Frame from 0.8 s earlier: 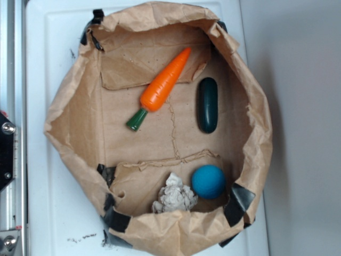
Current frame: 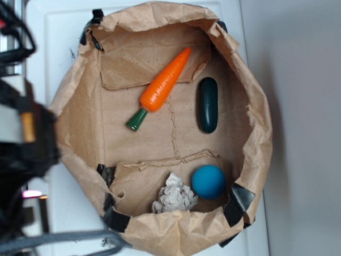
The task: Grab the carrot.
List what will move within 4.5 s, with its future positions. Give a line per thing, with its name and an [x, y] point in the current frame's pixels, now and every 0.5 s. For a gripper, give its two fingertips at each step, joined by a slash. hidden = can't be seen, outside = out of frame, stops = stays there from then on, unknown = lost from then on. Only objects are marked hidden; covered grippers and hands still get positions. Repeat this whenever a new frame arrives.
orange toy carrot: [160, 89] [160, 89] [160, 89] [160, 89] [160, 89] [159, 89] [158, 90] [158, 93] [156, 100] [132, 112]
blue ball: [208, 182] [208, 182] [208, 182] [208, 182] [208, 182] [208, 182] [208, 179] [206, 175] [199, 173] [199, 175]
black robot gripper: outside outside outside [173, 140]/[150, 70] [181, 135]/[158, 73] [181, 131]/[159, 75] [172, 119]/[151, 74] [168, 110]/[151, 81] [165, 109]/[152, 87] [144, 124]/[129, 97]

